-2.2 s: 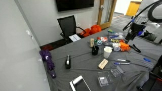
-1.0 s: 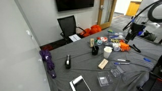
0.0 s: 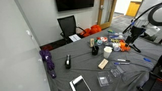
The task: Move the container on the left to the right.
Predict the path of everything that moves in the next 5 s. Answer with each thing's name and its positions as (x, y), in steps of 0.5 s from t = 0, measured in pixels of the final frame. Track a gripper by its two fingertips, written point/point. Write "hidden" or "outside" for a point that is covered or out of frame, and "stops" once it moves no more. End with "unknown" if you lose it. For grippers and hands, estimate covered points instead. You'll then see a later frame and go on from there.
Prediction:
gripper: (131, 43)/(126, 46) (130, 48)/(125, 51) (130, 50)/(124, 53) (129, 50)/(123, 54) (129, 55)/(121, 59) (129, 62)/(120, 65) (126, 69)/(116, 72) (122, 73)/(112, 75) (117, 76)/(107, 77) (114, 76)/(105, 77) (112, 77)/(105, 78)

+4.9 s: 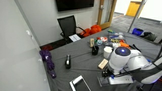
clear plastic container: (105, 79) (105, 79) (104, 77) (104, 74) (105, 70) (110, 64) (114, 60) (117, 59) (119, 59) (128, 57) (135, 55)
gripper: (113, 77)/(104, 78) (110, 77)/(107, 78) (107, 77)/(107, 77) (107, 75)/(106, 75) (109, 69)/(109, 69) (113, 62)/(112, 62) (116, 57)/(116, 57) (117, 56)/(117, 56) (118, 55)/(118, 55) (128, 53)/(128, 53) (134, 51)/(134, 51)

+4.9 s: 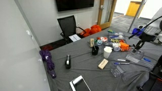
clear plastic container: (135, 55) (137, 54) (135, 56) (134, 56) (134, 57) (133, 59) (133, 62) (133, 63) (134, 65) (134, 66) (133, 67)
gripper: (134, 51)/(134, 51) (136, 51)/(136, 51) (134, 52)/(134, 52) (134, 52)/(134, 53) (134, 53)/(134, 54) (132, 55)/(132, 55) (132, 58)/(132, 59) (131, 59)/(131, 60) (131, 61)/(131, 61) (131, 62)/(131, 62) (130, 61)/(131, 63)

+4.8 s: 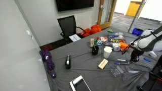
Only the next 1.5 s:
gripper: (131, 61)/(131, 63) (130, 59)/(132, 63) (132, 55)/(133, 60) (135, 51)/(137, 57)

